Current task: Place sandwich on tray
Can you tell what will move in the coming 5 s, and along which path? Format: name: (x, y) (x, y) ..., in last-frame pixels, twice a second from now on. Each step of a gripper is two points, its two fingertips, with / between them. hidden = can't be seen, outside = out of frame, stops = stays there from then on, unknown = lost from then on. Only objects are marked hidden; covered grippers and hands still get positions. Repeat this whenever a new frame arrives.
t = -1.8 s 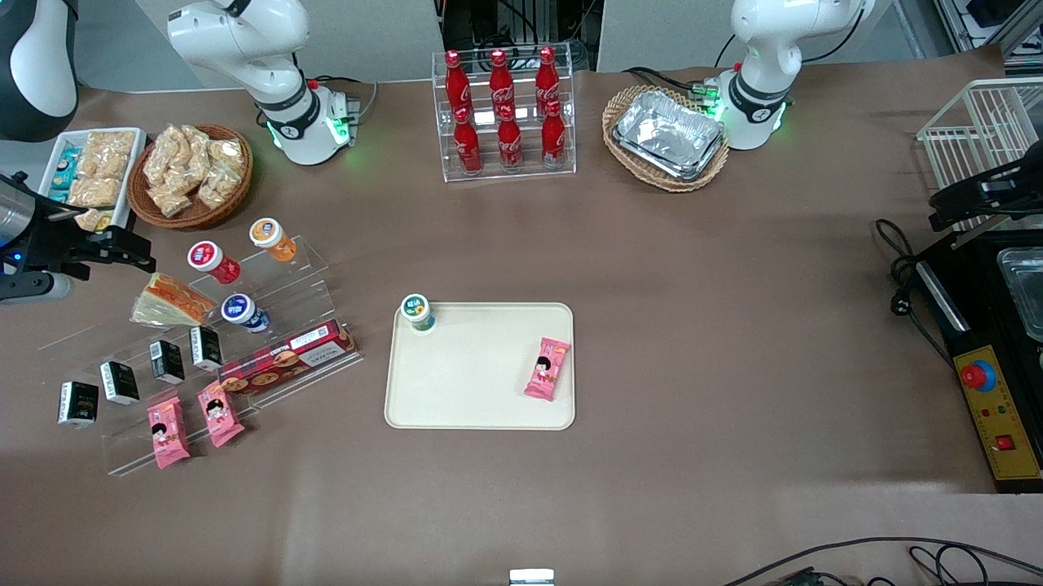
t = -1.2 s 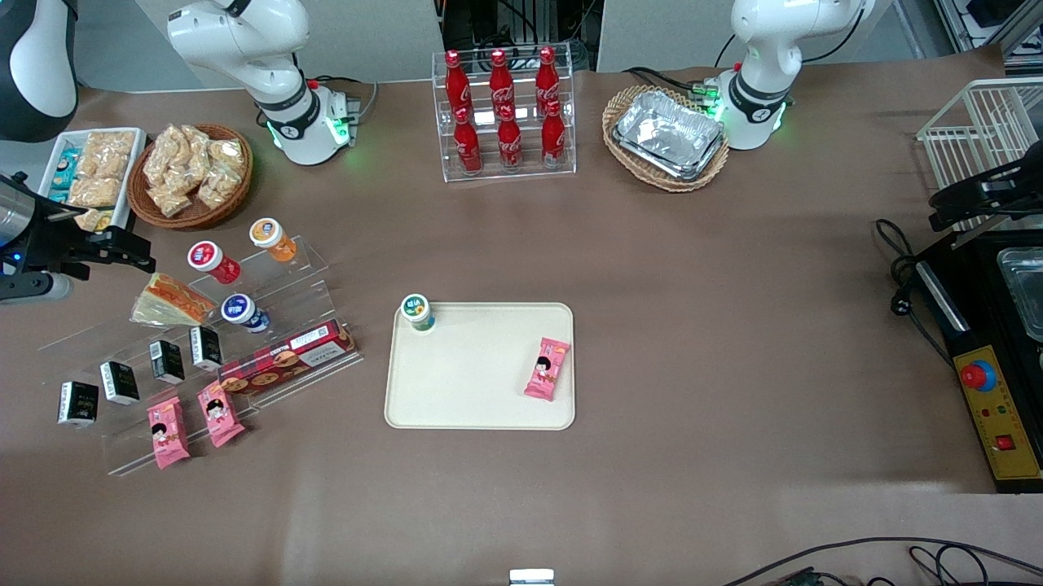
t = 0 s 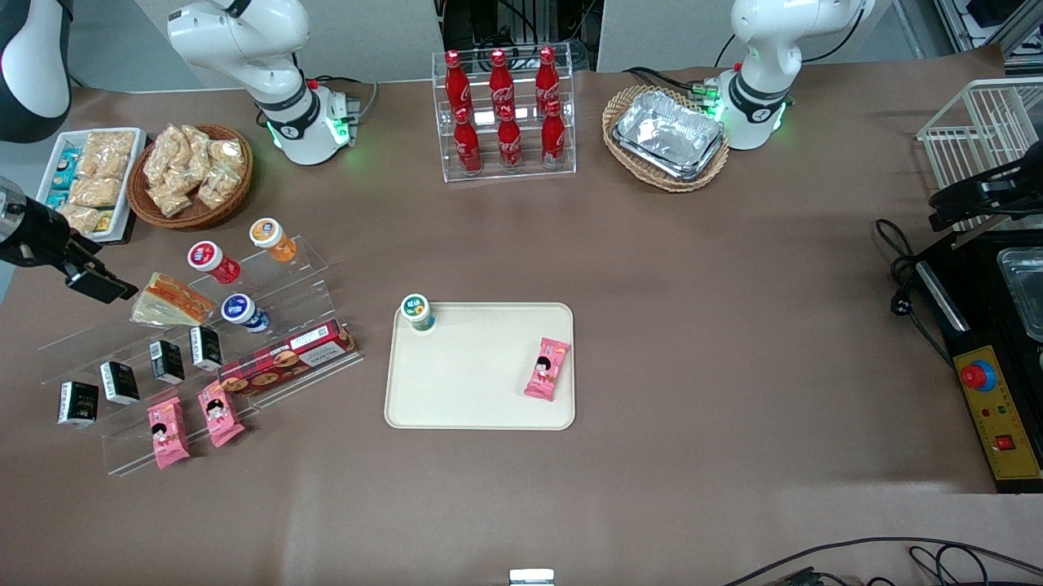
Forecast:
triangular wrapped sandwich: (171, 303) (171, 303) (171, 303) (171, 303) (171, 303) (171, 303) (171, 304) (170, 306) (169, 308) (151, 309) (188, 305)
gripper: (103, 253)/(134, 293) (110, 255)/(109, 311) (100, 260)/(81, 315) (115, 273)/(90, 323) (140, 272)/(115, 318) (158, 265)/(134, 309) (164, 272)/(139, 315) (169, 280)/(148, 316) (166, 295)/(156, 312) (141, 295)/(135, 309) (141, 283)/(137, 298)

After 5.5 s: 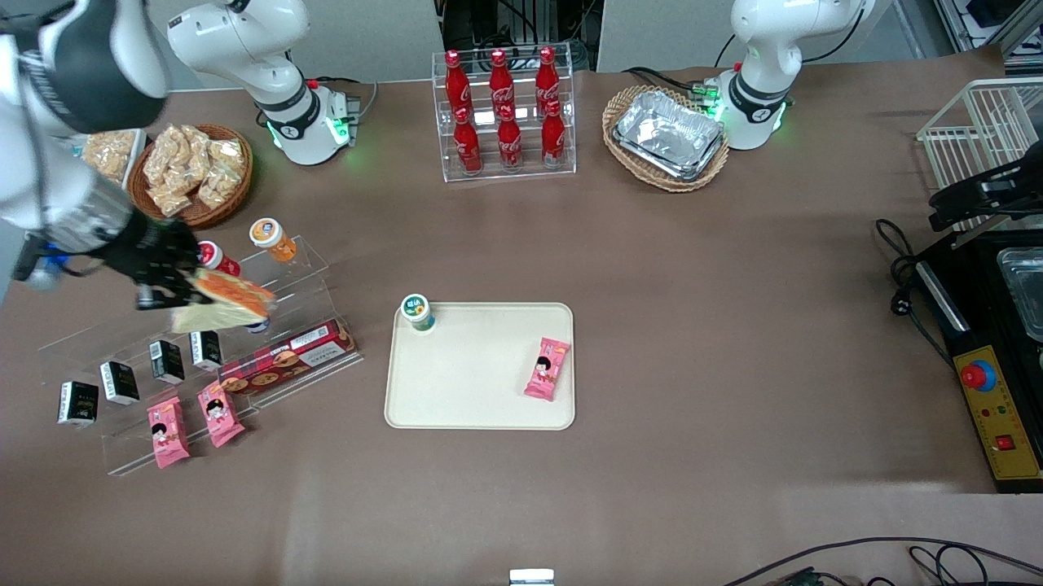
triangular wrapped sandwich: (222, 301) (343, 328) (422, 360) (458, 384) (466, 401) (477, 401) stops
gripper: (216, 286)/(212, 302) (335, 312)/(332, 328) (426, 347)/(423, 362) (459, 371)/(456, 385) (468, 390)/(465, 403) (480, 387)/(477, 400) (480, 385)/(477, 399) (481, 375)/(474, 407) (484, 368)/(476, 411) (424, 334)/(430, 383) (300, 324)/(336, 361)

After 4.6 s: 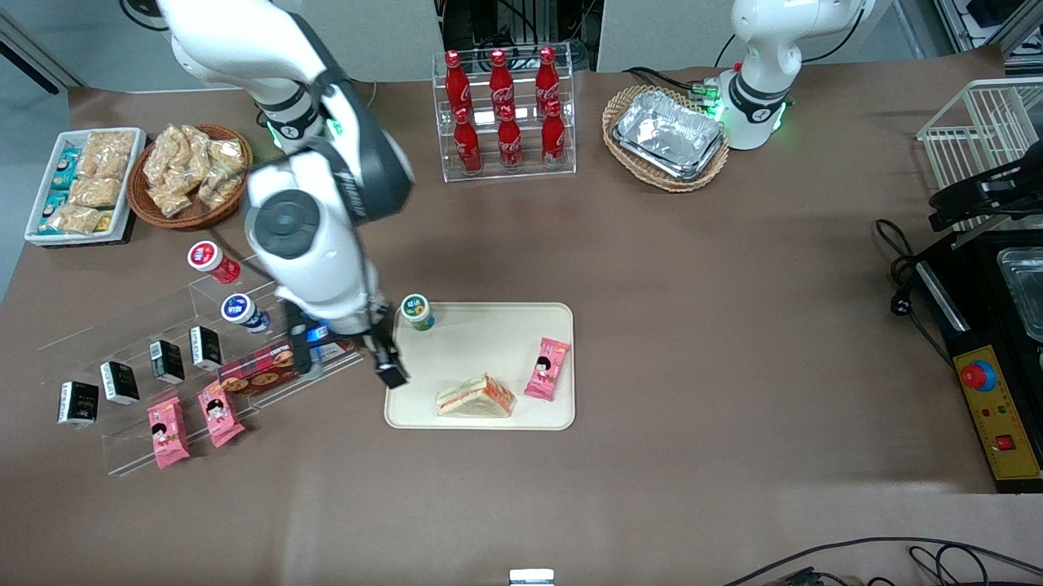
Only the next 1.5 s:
gripper: (391, 329)/(404, 377) (271, 322)/(312, 353) (170, 314)/(224, 320) (113, 306)/(168, 306)

